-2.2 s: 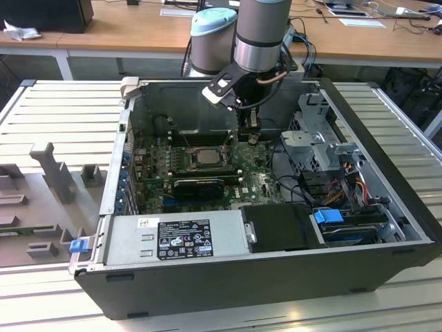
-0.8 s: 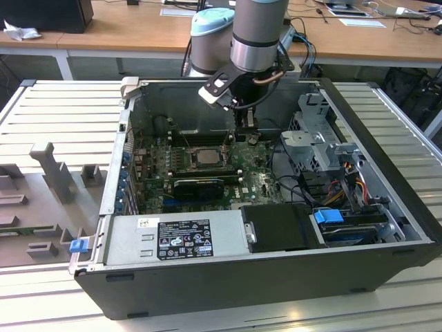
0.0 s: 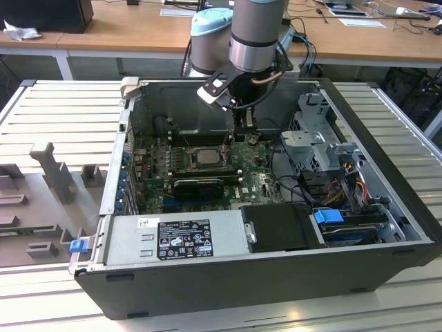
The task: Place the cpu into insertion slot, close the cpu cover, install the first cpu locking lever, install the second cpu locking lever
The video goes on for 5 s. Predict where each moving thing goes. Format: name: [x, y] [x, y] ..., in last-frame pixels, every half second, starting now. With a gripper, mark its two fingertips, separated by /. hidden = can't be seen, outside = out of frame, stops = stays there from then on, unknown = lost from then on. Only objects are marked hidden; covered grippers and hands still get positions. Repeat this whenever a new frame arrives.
metal cpu socket cover: [227, 145] [226, 145] [226, 145] [226, 145] [225, 145] [225, 145] [224, 145] [224, 145] [224, 145] [223, 145] [216, 150]

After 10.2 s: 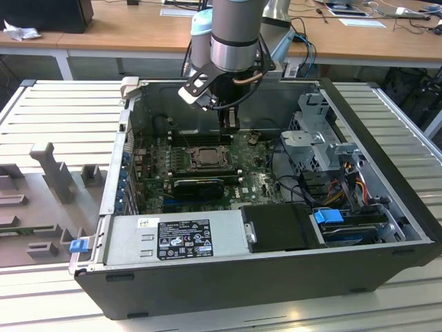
gripper: [224, 142]/[224, 141] [222, 142]/[222, 141] [218, 144]/[218, 143] [214, 145]/[214, 145] [211, 145]/[211, 145] stops

